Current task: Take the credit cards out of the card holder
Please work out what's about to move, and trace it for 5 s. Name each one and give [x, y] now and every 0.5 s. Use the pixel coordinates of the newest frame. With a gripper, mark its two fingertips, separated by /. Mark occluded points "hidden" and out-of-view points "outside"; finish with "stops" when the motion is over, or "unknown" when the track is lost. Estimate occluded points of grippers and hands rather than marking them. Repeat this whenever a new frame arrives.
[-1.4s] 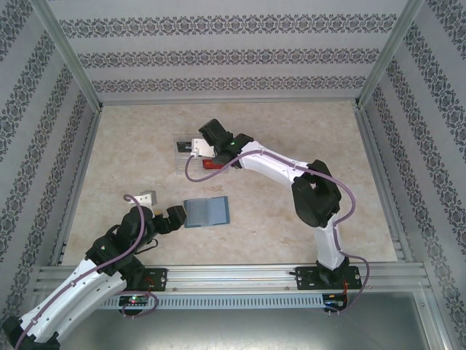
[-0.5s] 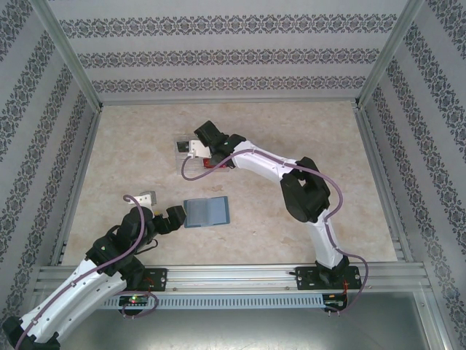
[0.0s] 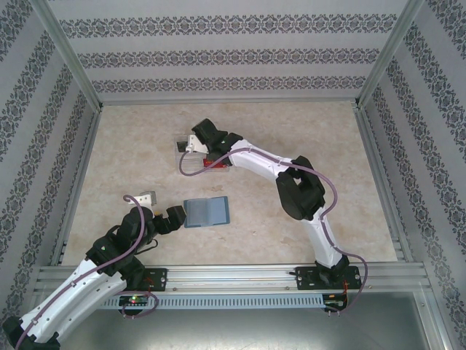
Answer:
robot's left gripper: [160, 214]/[182, 209] [160, 214]/[182, 210] [165, 216]/[185, 212] [180, 216]/[195, 212] [188, 215]/[203, 211] [190, 215]/[205, 211] [191, 215]/[206, 212] [198, 213]/[213, 210] [209, 211]/[223, 209] [202, 204]/[216, 203] [189, 210]/[196, 209]
robot's right gripper: [217, 145]/[218, 139] [220, 142]/[221, 136] [231, 153]/[231, 153] [227, 192]/[228, 192] [227, 205]/[227, 205] [227, 207]/[227, 207] [226, 208]/[227, 208] [226, 208]/[226, 208] [225, 207]/[226, 207] [226, 208]/[226, 208] [225, 201]/[226, 201]

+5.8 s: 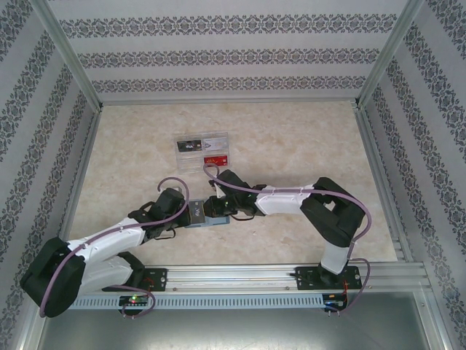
black VIP card: [197, 212] [197, 212] [197, 211] [200, 211] [204, 210] [210, 208] [217, 205] [216, 190] [209, 170] hidden hidden
robot's left gripper: [187, 214]/[187, 214] [188, 216]/[188, 216] [189, 215]/[189, 215] [188, 215]/[188, 215] [188, 215]/[189, 215] [188, 215]/[189, 215] [188, 216]/[188, 216] [182, 211]/[189, 210] [163, 210]/[186, 205] [146, 216]/[169, 208] [144, 218]/[167, 209]
robot's right gripper: [205, 211]/[207, 211] [204, 213]/[207, 213] [205, 214]/[206, 214] [210, 213]/[210, 213] [207, 213]/[210, 213] [210, 212]/[210, 212] [222, 210]/[222, 210] [225, 195]/[226, 195] [211, 165]/[212, 164] [196, 143]/[197, 142] [196, 145]/[196, 144]

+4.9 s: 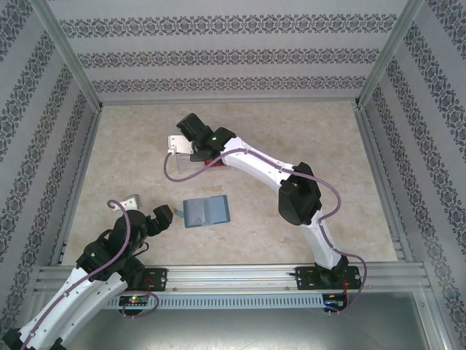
robot's left gripper: [144, 218]/[167, 209] [144, 219]/[167, 210] [144, 219]/[167, 211] [144, 219]/[167, 211] [144, 219]/[167, 211] [144, 219]/[167, 211] [144, 220]/[167, 211] [144, 220]/[167, 211] [154, 219]/[173, 213] [174, 215]/[185, 212] [184, 214]/[193, 211]
robot's right gripper: [196, 143]/[196, 143] [198, 150]/[198, 149] [196, 146]/[196, 146] [196, 142]/[196, 142] [194, 143]/[194, 142] [195, 144]/[195, 143] [198, 138]/[198, 133] [198, 135]/[200, 128] [209, 143]/[213, 137] [228, 186]/[228, 185] [226, 205]/[227, 205]

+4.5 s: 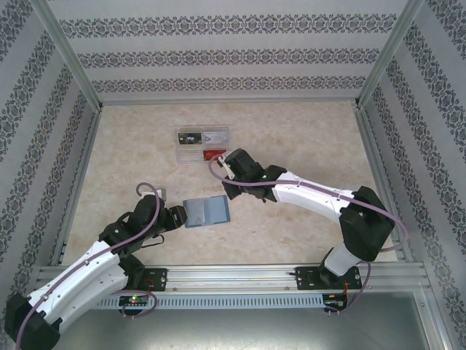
robot's left gripper: [173, 216]/[184, 213] [183, 214]/[192, 211] [187, 215]/[197, 213] [189, 217]/[199, 214] [196, 213]/[206, 211] [193, 211]/[203, 208] [192, 214]/[203, 211] [196, 213]/[206, 211] [201, 212]/[213, 210] [212, 210]/[222, 208] [207, 203]/[216, 202]
robot's right gripper: [228, 181]/[228, 181] [226, 205]/[227, 205] [226, 207]/[226, 207] [226, 208]/[226, 208] [225, 208]/[226, 207] [233, 205]/[234, 205] [233, 208]/[233, 208] [232, 209]/[233, 208] [232, 208]/[233, 208] [232, 208]/[233, 208] [233, 204]/[233, 204]

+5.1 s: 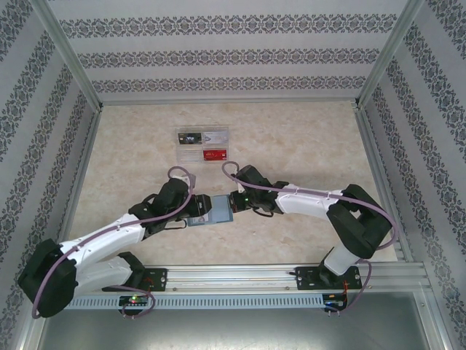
white patterned card: [200, 210] [200, 210] [200, 210] [200, 210] [200, 210] [206, 209] [220, 204] [222, 173] hidden hidden hidden
robot's left gripper: [201, 203]/[210, 202] [190, 211]/[193, 210] [192, 214]/[195, 213] [192, 215]/[194, 215] [192, 214]/[193, 214] [192, 213]/[192, 213] [191, 214]/[191, 214] [184, 210]/[194, 208] [177, 210]/[194, 206] [163, 214]/[185, 208] [159, 218]/[181, 211]
robot's right gripper: [231, 202]/[232, 202] [214, 200]/[216, 200] [208, 207]/[212, 207] [206, 209]/[209, 209] [207, 209]/[208, 209] [214, 208]/[214, 208] [225, 204]/[225, 204] [227, 181]/[228, 181] [222, 148]/[223, 147] [216, 137]/[216, 137] [219, 137]/[219, 136]

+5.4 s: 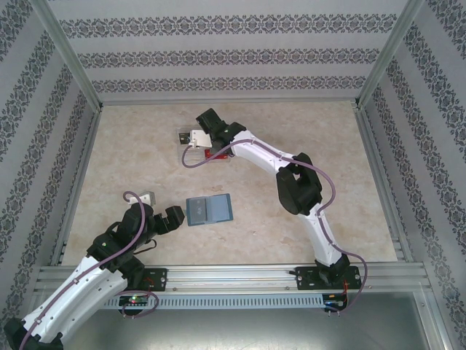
robot's left gripper: [158, 218]/[180, 211] [158, 218]/[180, 212] [159, 219]/[181, 212] [167, 215]/[186, 210] [182, 214]/[197, 210] [190, 212]/[203, 209] [192, 213]/[206, 210] [196, 212]/[212, 208] [208, 206]/[224, 203] [210, 202]/[224, 199] [197, 201]/[207, 198]
robot's right gripper: [219, 139]/[219, 138] [219, 132]/[220, 125] [222, 130]/[224, 125] [240, 143]/[240, 143] [232, 196]/[232, 196] [228, 208]/[228, 208] [228, 209]/[229, 209] [228, 209]/[228, 209] [231, 207]/[232, 207] [235, 199]/[236, 199] [231, 201]/[232, 201]

